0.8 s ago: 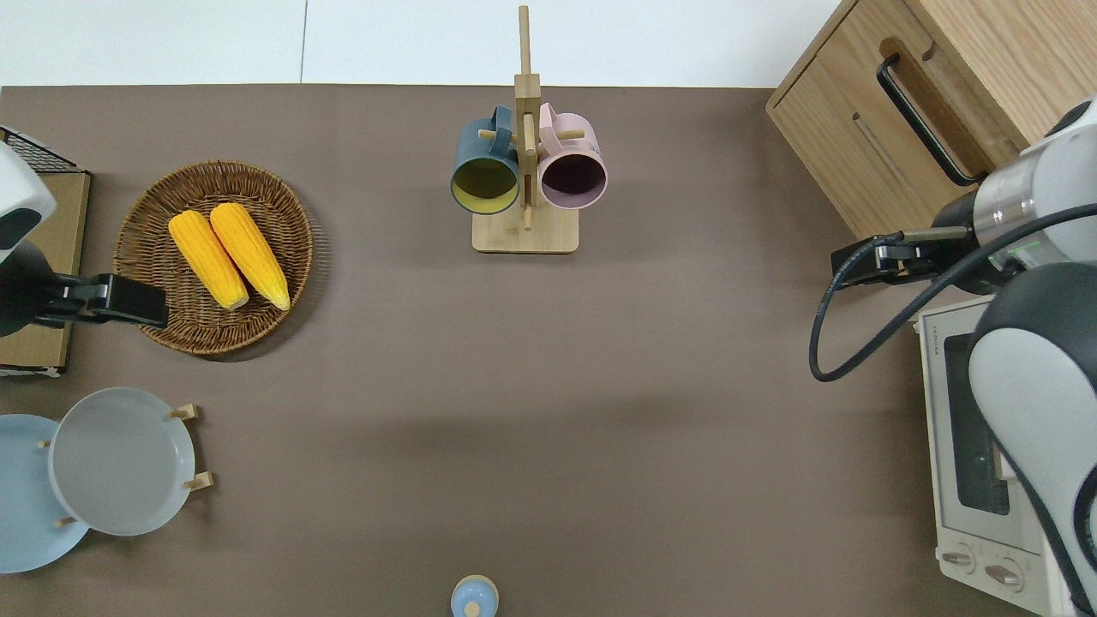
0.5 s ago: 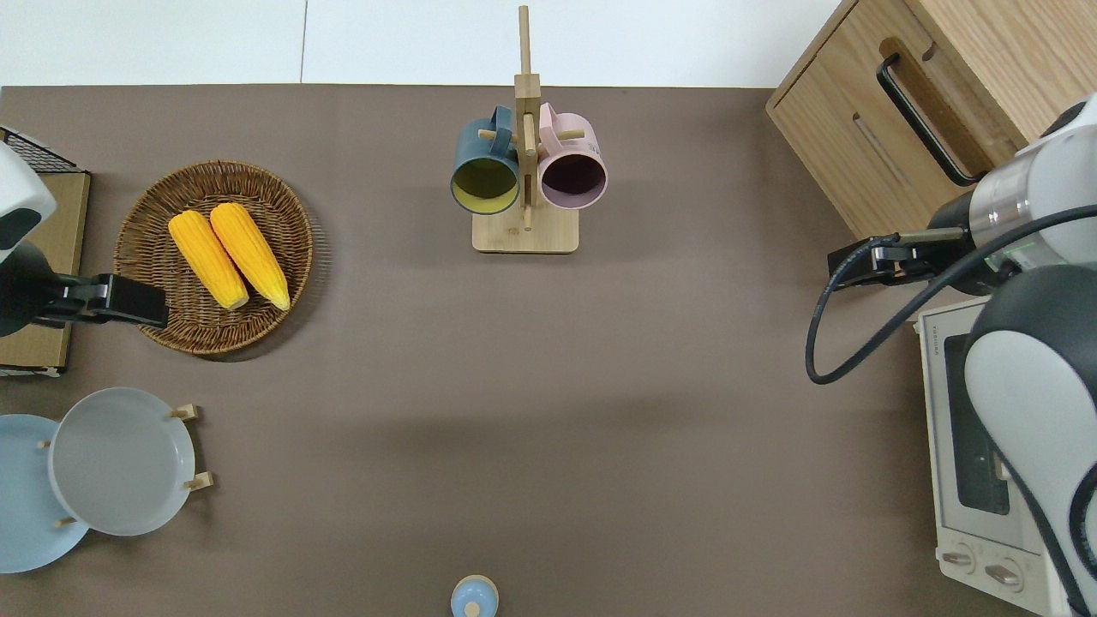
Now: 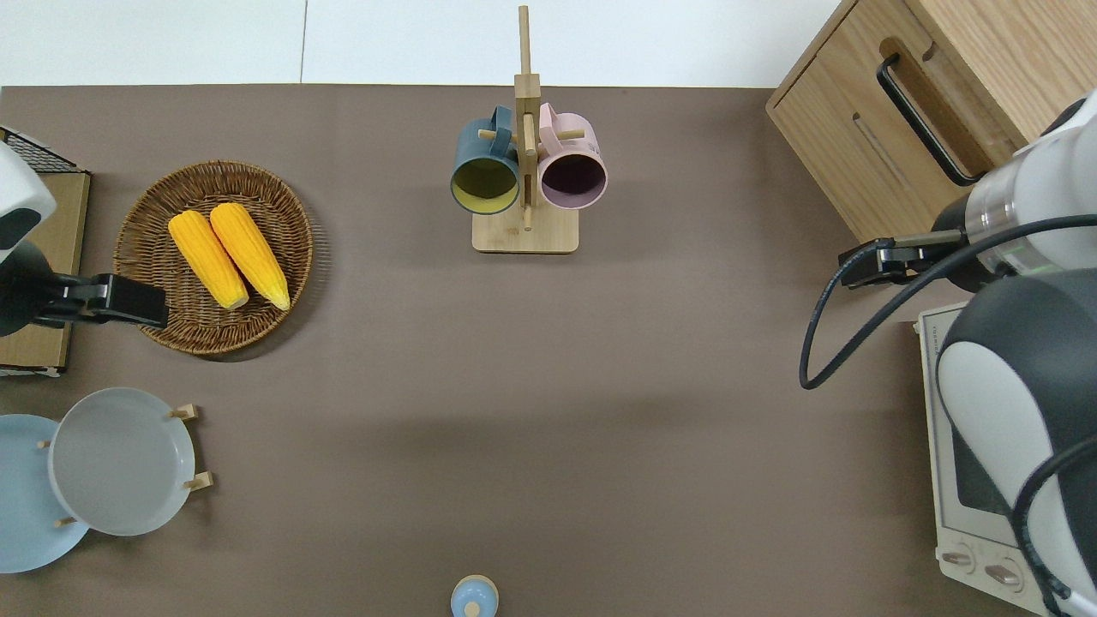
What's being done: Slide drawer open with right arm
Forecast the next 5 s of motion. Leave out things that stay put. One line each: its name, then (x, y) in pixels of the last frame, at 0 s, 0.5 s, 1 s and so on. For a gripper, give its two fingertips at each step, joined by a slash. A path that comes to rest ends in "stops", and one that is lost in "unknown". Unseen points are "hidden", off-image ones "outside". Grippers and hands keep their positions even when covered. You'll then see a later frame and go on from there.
wooden drawer with black handle: (1030, 74) (1030, 74) (1030, 74) (1030, 74) (1030, 74) (1030, 74) (1030, 74) (1030, 74) (1029, 75) (1006, 88) (959, 114)
robot's right gripper: (949, 274)/(856, 279) (955, 271)/(861, 277) (955, 263)/(857, 270) (937, 229)/(832, 246) (904, 197)/(826, 224) (894, 150)/(840, 186) (940, 111)/(891, 152) (960, 107)/(923, 140) (946, 114)/(937, 122) (926, 126)/(921, 130) (874, 156)/(869, 161)

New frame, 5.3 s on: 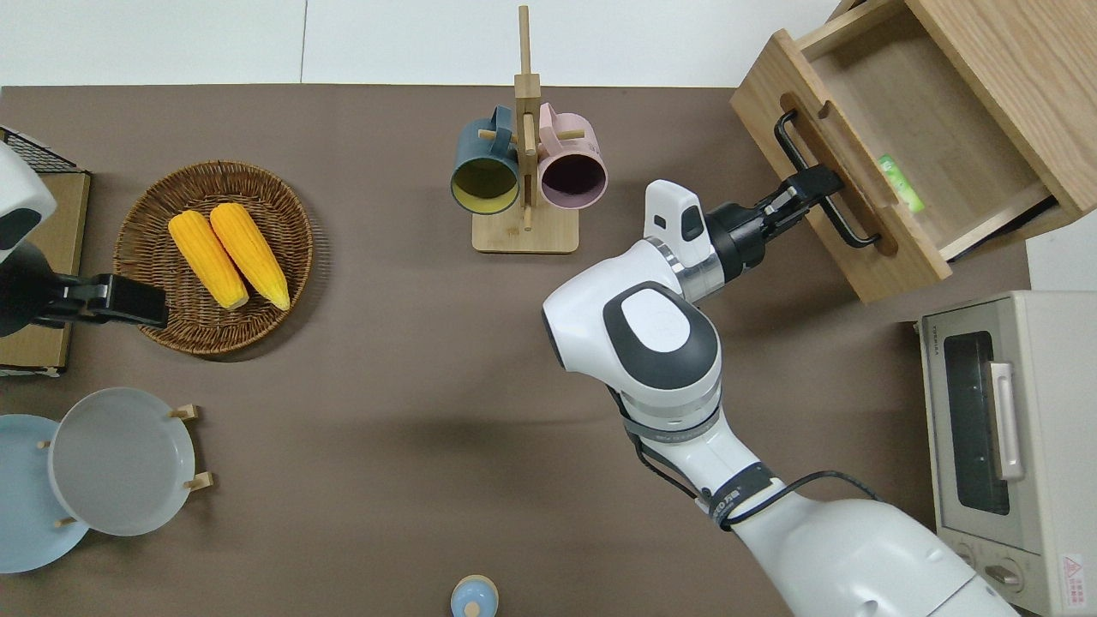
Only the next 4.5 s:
wooden drawer with black handle: (934, 129) (904, 146) (874, 164) stops
robot's right gripper: (840, 175)/(836, 179) (775, 213)/(771, 217) (767, 217)/(764, 221) (768, 207)/(750, 227) (745, 210)/(719, 243) (702, 255)/(666, 285) (728, 268)/(658, 294) (810, 264)/(712, 273) (910, 260)/(810, 250) (946, 252)/(858, 236)

